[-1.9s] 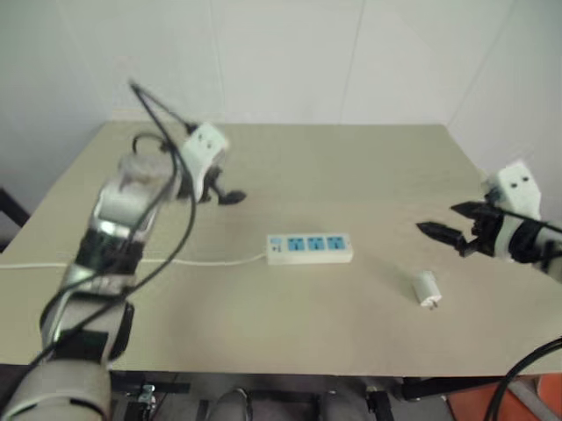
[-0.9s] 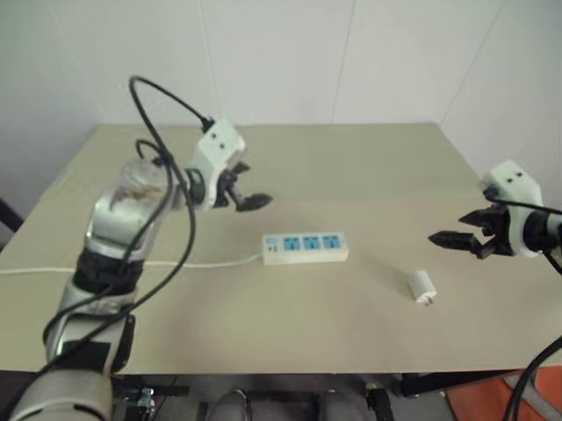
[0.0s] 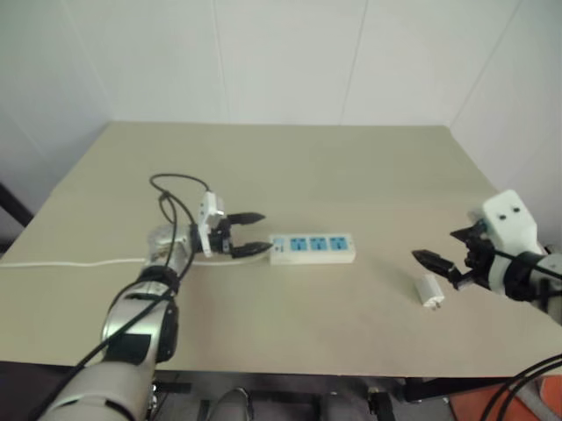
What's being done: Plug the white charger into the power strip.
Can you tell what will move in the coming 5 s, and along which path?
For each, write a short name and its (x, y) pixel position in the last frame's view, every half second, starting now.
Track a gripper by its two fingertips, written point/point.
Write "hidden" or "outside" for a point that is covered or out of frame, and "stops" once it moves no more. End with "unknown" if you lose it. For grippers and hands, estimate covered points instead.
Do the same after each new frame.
white power strip with blue sockets: (312, 248) (312, 248) (307, 242) (302, 236) (293, 256) (298, 266) (299, 267) (299, 267) (299, 267) (299, 267) (309, 284)
left gripper: (274, 245)/(266, 217) (282, 258)/(270, 232) (279, 258)/(266, 233) (277, 258)/(262, 234) (272, 280)/(253, 256) (279, 288)/(262, 260) (262, 287)/(248, 253) (271, 281)/(256, 251) (274, 285)/(261, 255) (274, 285)/(264, 258) (277, 299)/(271, 269)
right gripper: (411, 252)/(450, 233) (407, 264)/(446, 244) (398, 266)/(436, 248) (389, 269)/(425, 253) (378, 267)/(411, 251) (375, 266)/(409, 250) (376, 266)/(408, 249) (377, 269)/(411, 252) (380, 269)/(413, 253) (381, 268)/(414, 253) (401, 243)/(434, 228)

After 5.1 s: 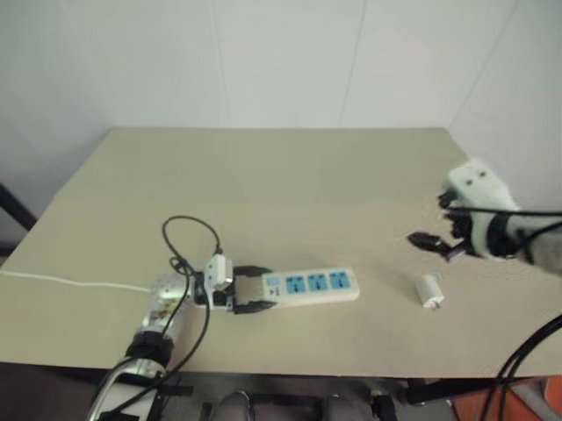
white power strip with blue sockets: (311, 288) (333, 302) (335, 301) (337, 301) (338, 301) (337, 299) (330, 296) (316, 293) (307, 296) (305, 297) (303, 298)
white charger: (429, 291) (429, 291) (429, 291) (429, 291) (429, 291) (427, 290) (410, 264) (357, 236) (299, 260) (286, 267) (290, 276)
left gripper: (278, 303)/(273, 271) (294, 314)/(294, 280) (296, 314)/(296, 280) (299, 315)/(297, 280) (300, 315)/(299, 280) (300, 314)/(298, 280) (293, 310)/(291, 277) (281, 307)/(278, 275) (273, 312)/(269, 280) stops
right gripper: (407, 237)/(439, 221) (415, 257)/(420, 247) (413, 266)/(418, 256) (412, 276)/(415, 265) (409, 284)/(413, 273) (408, 287)/(416, 275) (392, 261)/(403, 249) (342, 234)/(355, 222) (290, 259)/(298, 245) (276, 267)/(284, 253) (280, 278)/(284, 262)

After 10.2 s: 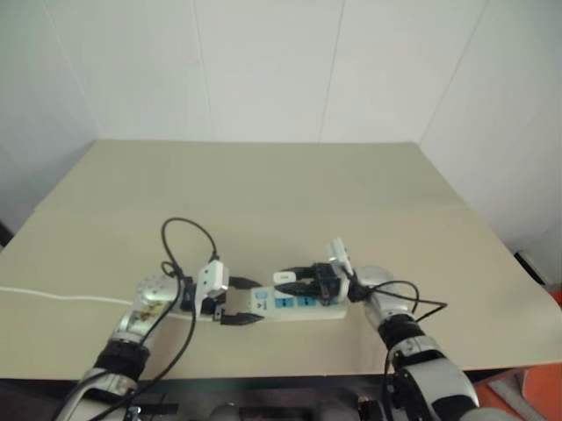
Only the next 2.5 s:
left gripper: (264, 318)/(263, 286) (265, 318)/(263, 286) (265, 318)/(262, 286) (264, 314)/(260, 282) (241, 306)/(238, 269) (208, 303)/(208, 263)
right gripper: (273, 287)/(279, 271) (274, 290)/(279, 273) (281, 295)/(283, 270) (293, 298)/(292, 264) (335, 286)/(333, 250) (393, 272)/(389, 232)

